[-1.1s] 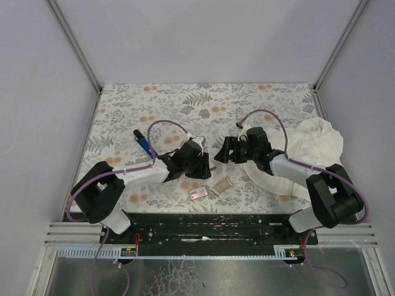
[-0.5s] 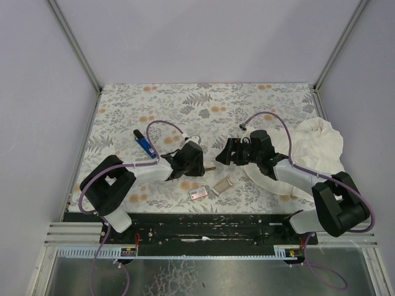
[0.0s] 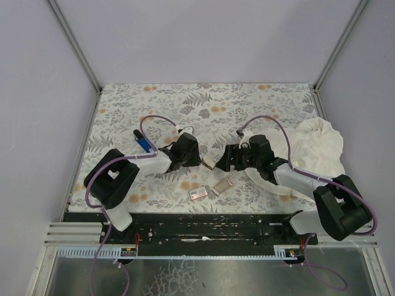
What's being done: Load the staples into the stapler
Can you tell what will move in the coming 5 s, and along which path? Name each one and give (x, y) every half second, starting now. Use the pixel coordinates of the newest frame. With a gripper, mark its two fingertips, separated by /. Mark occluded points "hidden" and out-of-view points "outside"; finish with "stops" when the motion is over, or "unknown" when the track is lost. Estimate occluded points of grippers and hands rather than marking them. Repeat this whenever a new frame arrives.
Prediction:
small beige stapler: (208, 163) (208, 163) (208, 163) (208, 162) (208, 162) (210, 165) (211, 168) (212, 168) (203, 162) (178, 153) (173, 150)
robot's left gripper: (193, 160)/(199, 160) (181, 157)/(193, 155) (179, 156)/(192, 153) (179, 156)/(192, 153) (190, 164)/(202, 156) (203, 161)/(215, 154) (211, 163)/(214, 161) (207, 166)/(218, 161) (168, 144)/(184, 137) (125, 142)/(144, 133) (123, 145)/(142, 137)
robot's right gripper: (216, 165)/(229, 162) (211, 171)/(223, 164) (209, 171)/(219, 163) (211, 167)/(214, 164) (212, 166)/(215, 162) (212, 169)/(215, 164) (212, 172)/(215, 168) (212, 171)/(215, 167) (208, 166)/(212, 163) (180, 158)/(184, 155) (173, 158)/(182, 151)

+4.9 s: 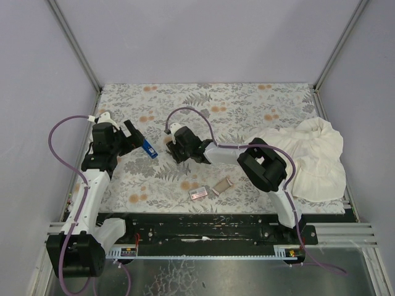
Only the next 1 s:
robot's left gripper: (123, 145)/(142, 136) (129, 141)/(146, 131) (122, 146)/(135, 131)
robot's right gripper: (174, 157)/(180, 152) (184, 154)/(197, 144) (268, 142)/(285, 145)

